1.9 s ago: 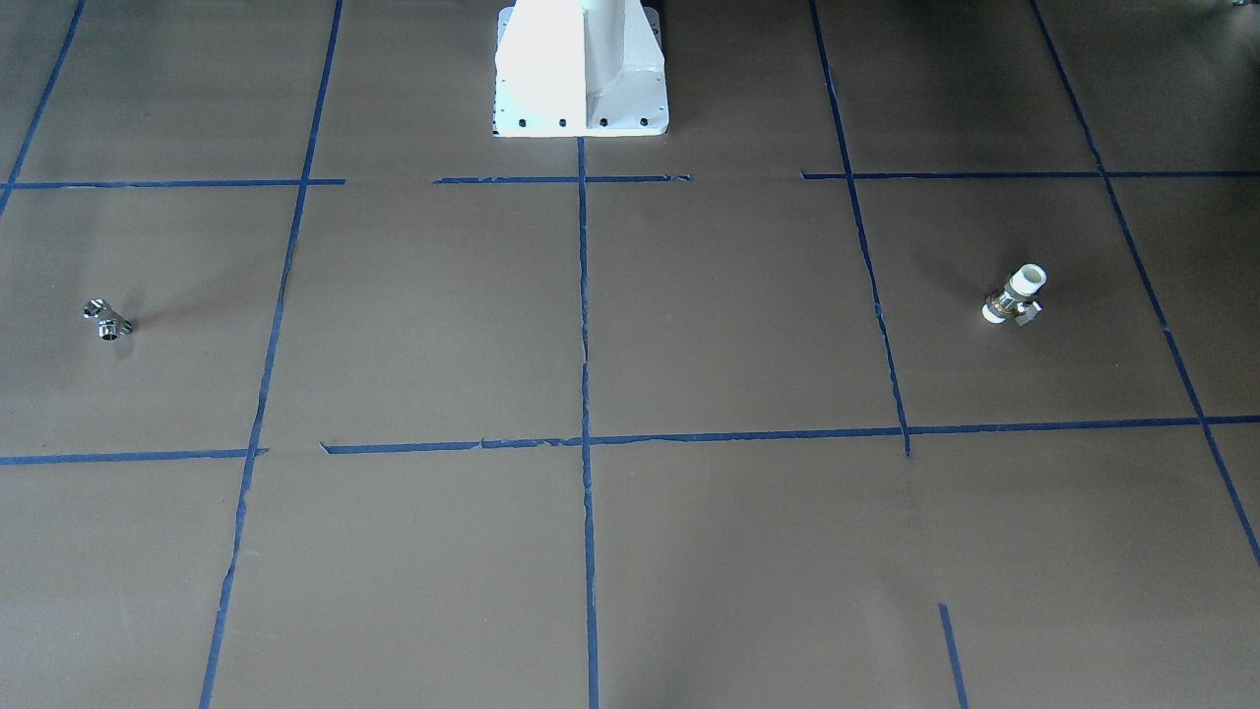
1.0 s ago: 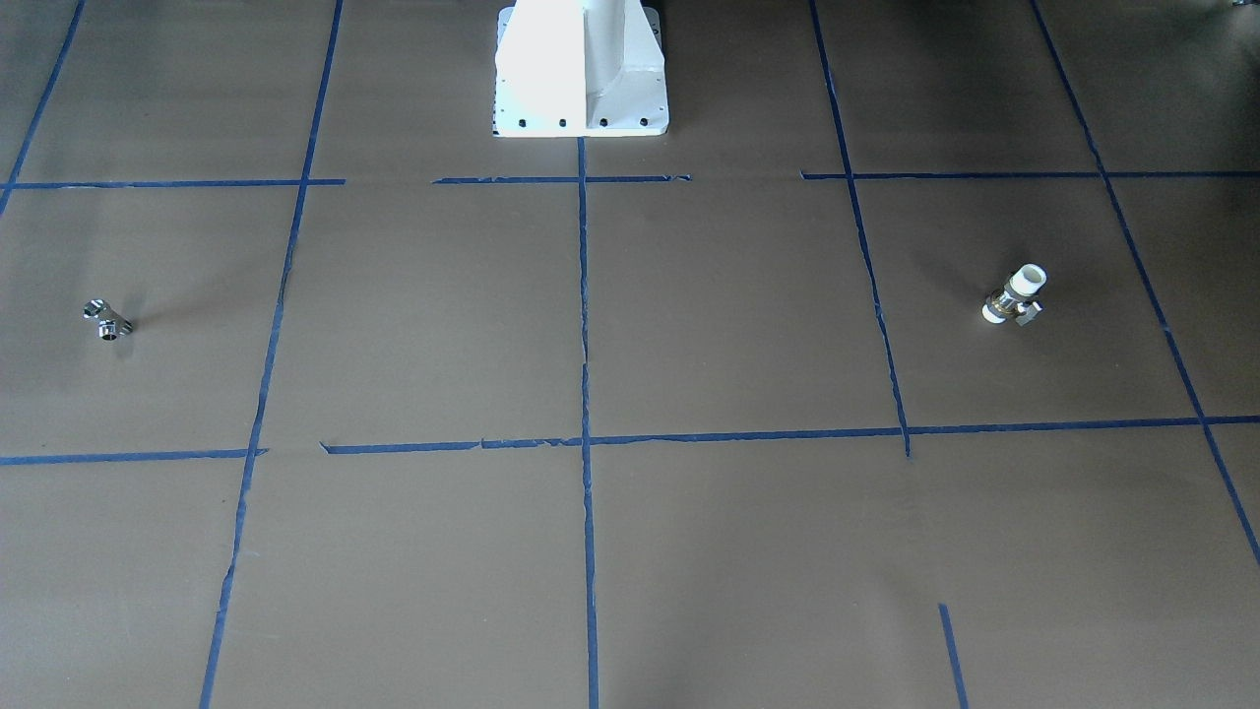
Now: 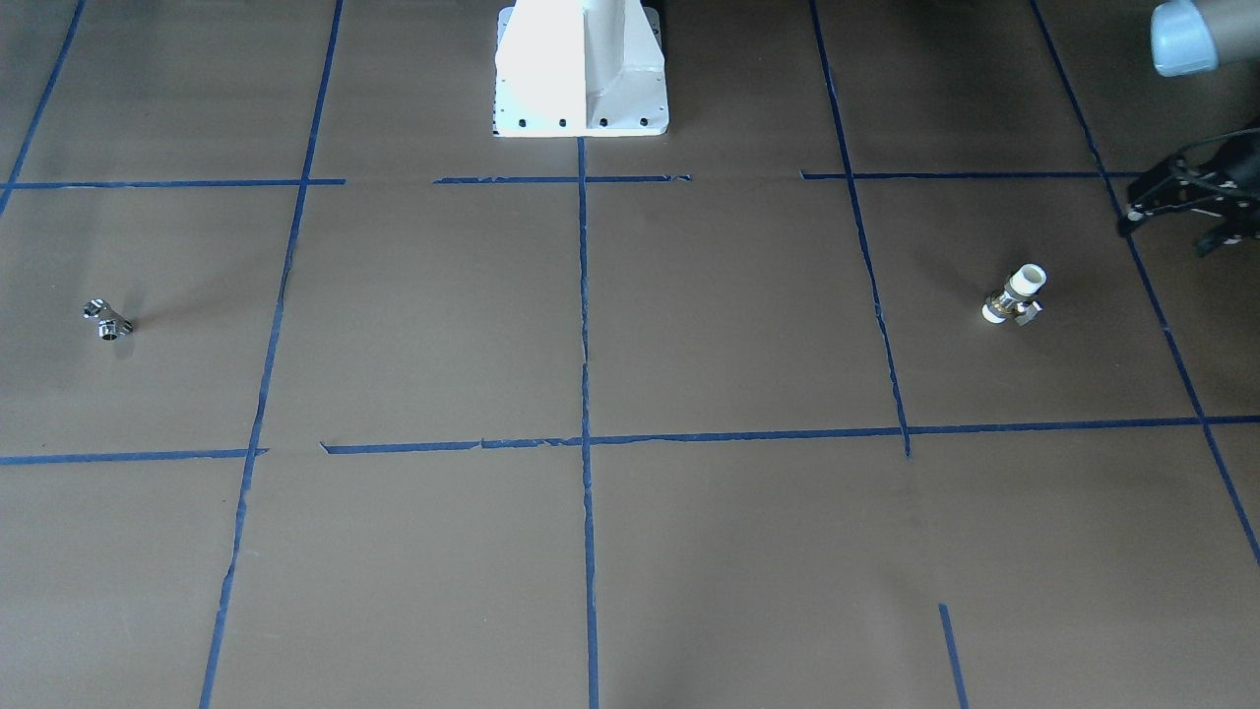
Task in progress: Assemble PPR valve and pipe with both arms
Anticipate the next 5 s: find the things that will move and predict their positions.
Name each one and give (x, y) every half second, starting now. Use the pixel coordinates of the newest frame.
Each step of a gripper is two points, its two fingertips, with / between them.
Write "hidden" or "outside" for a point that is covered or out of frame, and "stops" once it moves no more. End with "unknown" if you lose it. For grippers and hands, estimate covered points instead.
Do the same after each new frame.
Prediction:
white PPR valve: (1014, 295) (1014, 295) (1014, 295) (1014, 295) (1014, 295) (1012, 295) (1010, 295) (996, 295) (902, 301) (786, 305) (671, 305)
robot's left gripper: (1201, 249)/(1130, 231) (1074, 250)/(1006, 246) (1059, 265)/(992, 263) (1058, 279)/(992, 278) (1060, 281)/(995, 280) (1052, 283)/(999, 283) (1033, 285)/(1008, 285) (1021, 283)/(995, 282) (959, 300)/(931, 301) (784, 295)/(758, 302) (639, 295)/(614, 304)

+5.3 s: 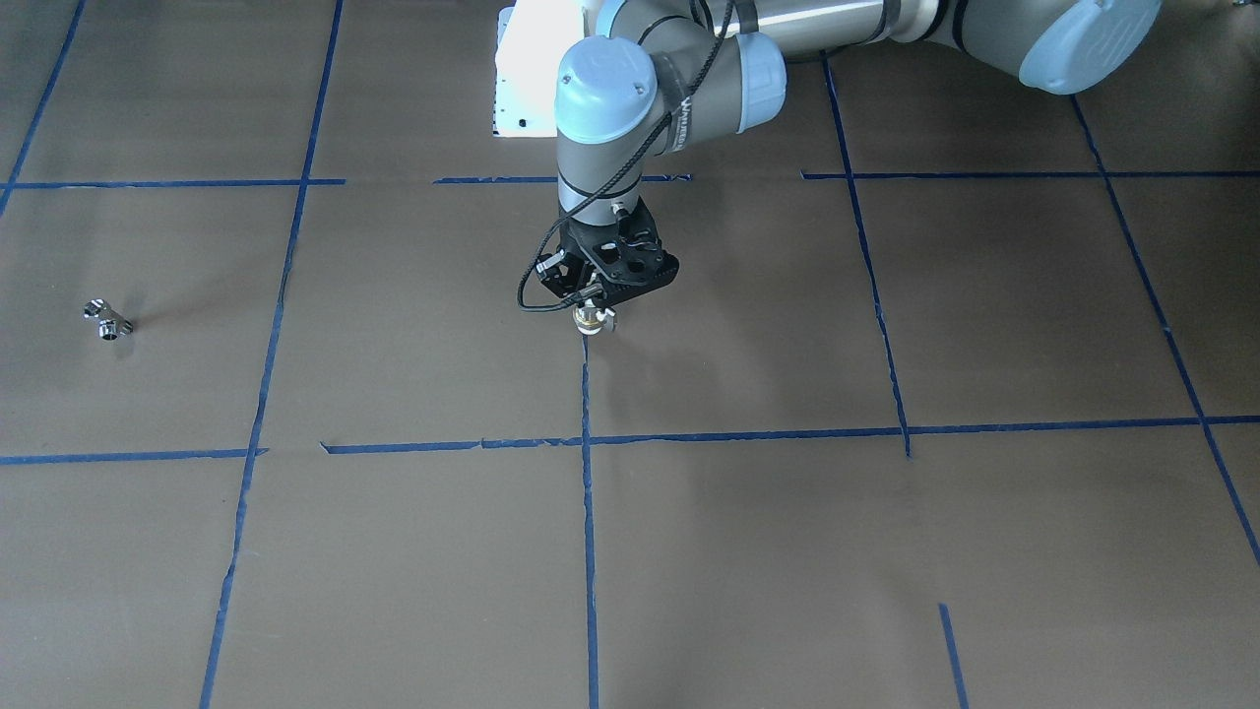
robot's left gripper: (606, 297)/(581, 306) (601, 296)/(577, 306) (609, 291)/(569, 306) (645, 270)/(577, 285) (823, 249)/(749, 242) (1116, 267)/(1034, 248) outside outside stops
robot's right gripper: outside outside outside outside outside outside outside (71, 290)/outside (136, 309)/(64, 319) stops

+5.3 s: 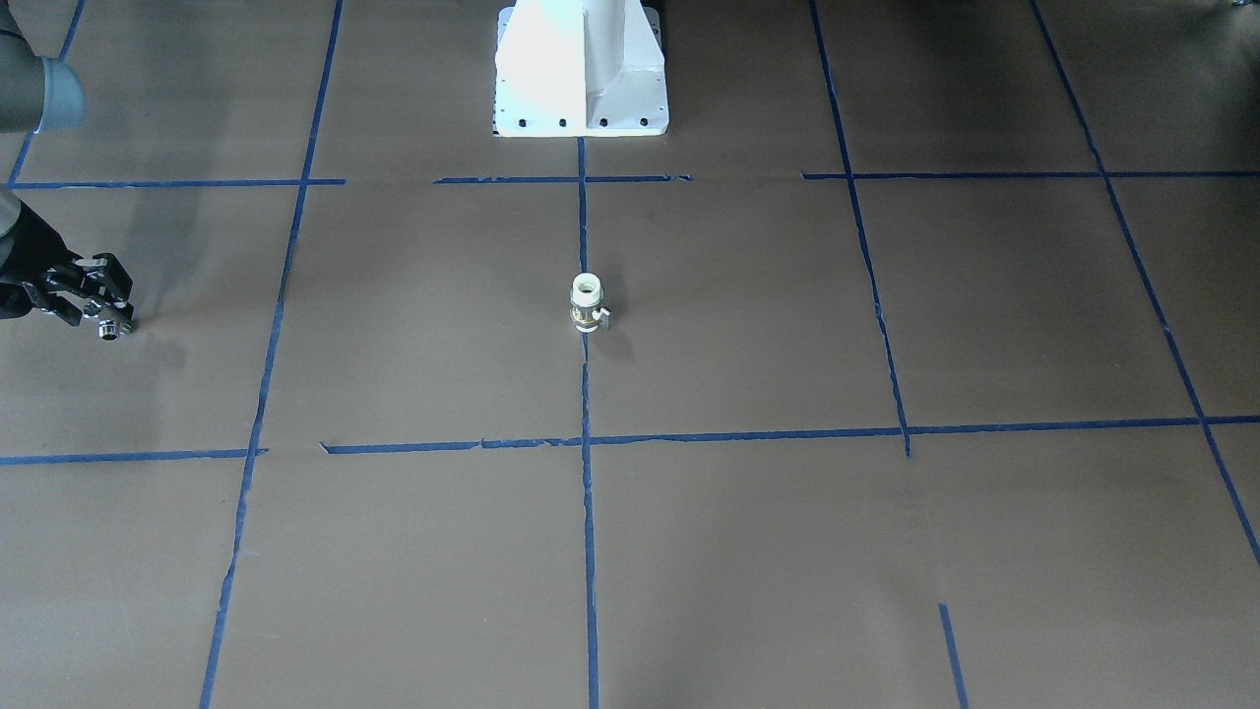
chrome pipe fitting: (108, 319) (117, 322) (161, 321) (293, 308) (415, 293) (496, 274) (566, 258) (575, 258) (587, 262) stops
robot's right gripper: (133, 313)/(70, 319) (119, 316)/(96, 318) (148, 328)/(125, 331) (252, 329)/(227, 328) (445, 284)/(422, 278) (539, 253)/(518, 244) (577, 261)/(556, 250) (586, 262)/(566, 250) (597, 267)/(576, 255) stops

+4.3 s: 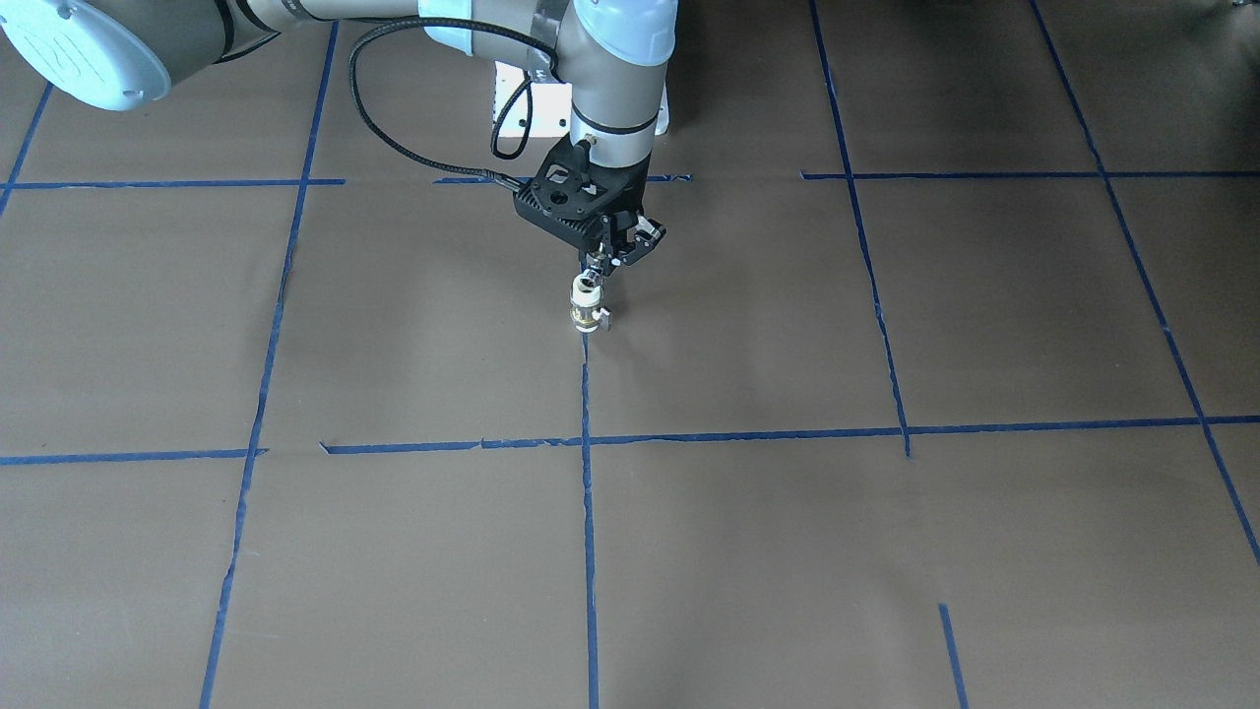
robot's right gripper: (606, 270)/(586, 258) (604, 271)/(583, 260) (600, 273)/(580, 262) (597, 276)/(577, 264) (592, 280)/(572, 268) (595, 274)/(575, 263) (591, 276)/(571, 264) (589, 278)/(570, 266) (597, 282)/(559, 260) (611, 284)/(548, 250) (549, 324)/(478, 297)

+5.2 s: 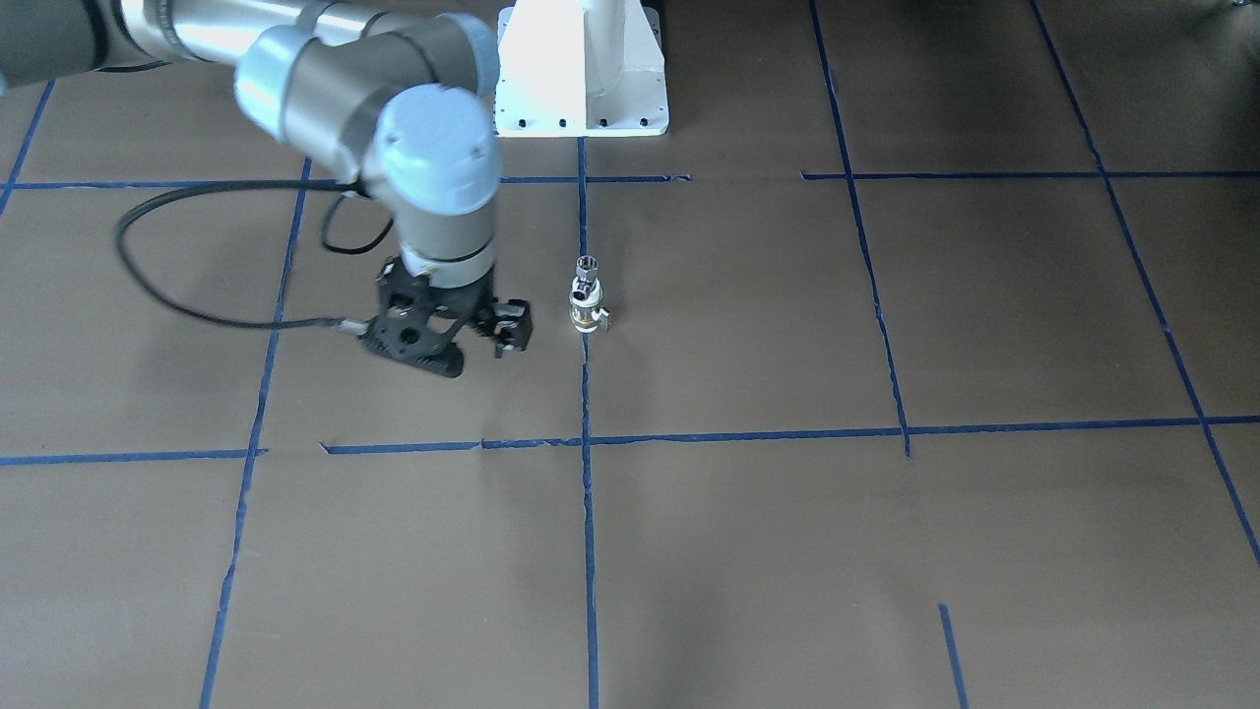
robot's right gripper: (501, 347)/(426, 323) (262, 396)/(170, 390) (5, 335)/outside outside outside outside outside outside outside outside outside

